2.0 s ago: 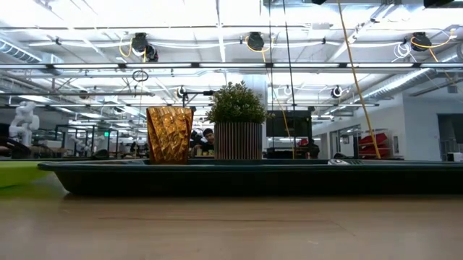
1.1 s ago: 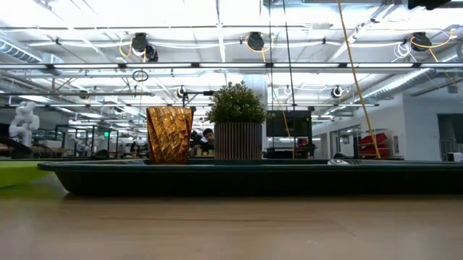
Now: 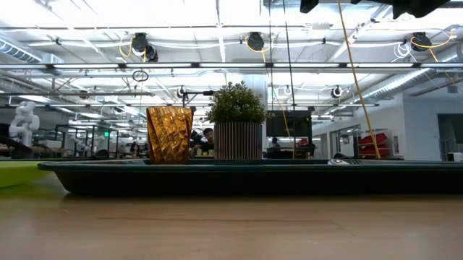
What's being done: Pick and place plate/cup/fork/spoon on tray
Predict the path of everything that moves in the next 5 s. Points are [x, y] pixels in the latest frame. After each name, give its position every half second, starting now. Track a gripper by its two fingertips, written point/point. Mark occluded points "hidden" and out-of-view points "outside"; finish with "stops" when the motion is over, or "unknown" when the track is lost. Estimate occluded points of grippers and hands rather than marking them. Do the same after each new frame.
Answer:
lime green plate: [20, 173] [20, 173] [22, 162] [23, 150] [25, 146] [27, 142] [28, 138] [32, 140] [35, 146] [39, 150] [44, 142]

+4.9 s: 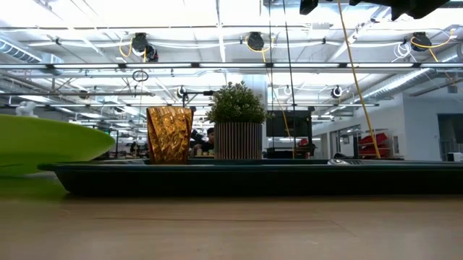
lime green plate: [43, 144] [47, 133] [51, 121] [55, 118] [61, 116] [67, 114] [75, 111] [81, 109] [87, 108] [95, 106] [96, 105]
robot's left gripper: outside outside outside outside outside outside outside outside outside [9, 71]/[9, 71] [11, 71]/[11, 71]
robot's right gripper: outside outside outside outside outside [259, 50]/[259, 50] [231, 56]/[233, 71] [199, 75]/[204, 97] [188, 95]/[195, 115] [189, 103]/[197, 123] [189, 103]/[197, 123]

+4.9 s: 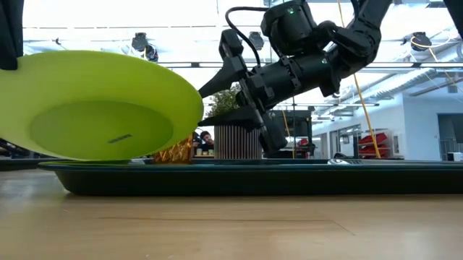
lime green plate: [96, 105] [95, 101] [93, 96] [90, 91] [88, 86] [100, 92] [142, 115] [200, 134] [252, 148] [266, 154] [260, 149]
gold foil-wrapped cup: [172, 139] [174, 139] [182, 139] stops
robot's left gripper: [11, 71]/[11, 71] [11, 71]/[11, 71] outside outside outside outside outside outside outside outside outside
robot's right gripper: [189, 103]/[197, 123] [191, 109]/[192, 111] [192, 109]/[192, 109] [193, 108]/[193, 108] [197, 107]/[198, 107] [209, 113]/[210, 113] [258, 99]/[258, 99] [293, 117]/[293, 117] [333, 129]/[333, 129] [336, 137]/[336, 137] [330, 134]/[334, 138]

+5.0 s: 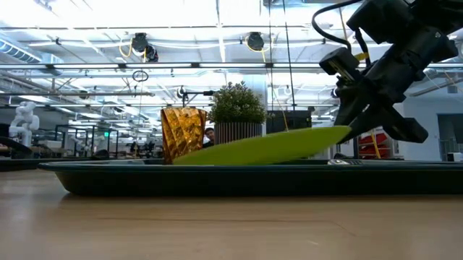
lime green plate: [260, 149] [262, 159] [263, 165] [263, 165] [263, 165] [263, 165] [261, 165] [256, 165] [249, 165] stops
dark green tray: [257, 178] [257, 178] [257, 178] [257, 178] [257, 178] [257, 178] [255, 178] [248, 178] [240, 179] stops
robot's left gripper: outside outside outside outside [15, 44]/[15, 41] [16, 48]/[15, 45] [1, 52]/outside outside outside outside outside
robot's right gripper: [330, 134]/[334, 138] [325, 129]/[341, 143] [314, 102]/[324, 121] outside/[302, 3] [402, 121]/[405, 124] [447, 162]/[448, 162] [449, 170]/[449, 170] [461, 173]/[461, 173] [444, 169]/[444, 169] [425, 168]/[425, 168] [432, 165]/[432, 165]

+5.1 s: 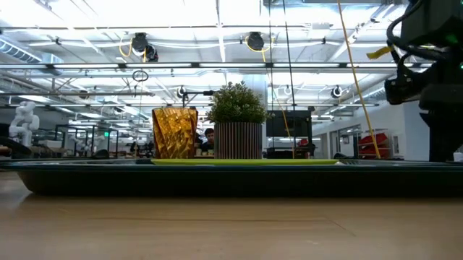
robot's left gripper: outside [19, 7]/[17, 3] [25, 7]/[22, 2] [24, 7]/[21, 3] [28, 4]/outside [40, 9]/[37, 5] [44, 10]/[41, 6] [43, 10]/[40, 7] [42, 10]/[40, 7] [43, 10]/[40, 7] [47, 6]/[45, 3]
robot's right gripper: [434, 160]/[434, 160] [329, 87]/[329, 87] [267, 127]/[267, 127] [251, 141]/[251, 141] [249, 152]/[249, 152] [243, 144]/[243, 144] [246, 162]/[246, 162] [246, 163]/[246, 163] [224, 130]/[224, 130] [215, 123]/[215, 123] [202, 129]/[202, 129]

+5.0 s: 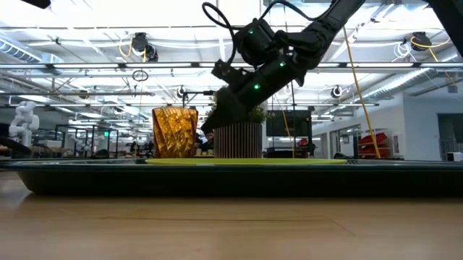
robot's right gripper: [202, 129]/[202, 129] [200, 127]/[200, 127] [195, 124]/[195, 124] [200, 131]/[200, 131] [273, 151]/[273, 151] [306, 143]/[306, 143] [325, 160]/[325, 160] [335, 162]/[335, 162] [330, 162]/[330, 162] [324, 160]/[324, 160] [336, 163]/[336, 163]

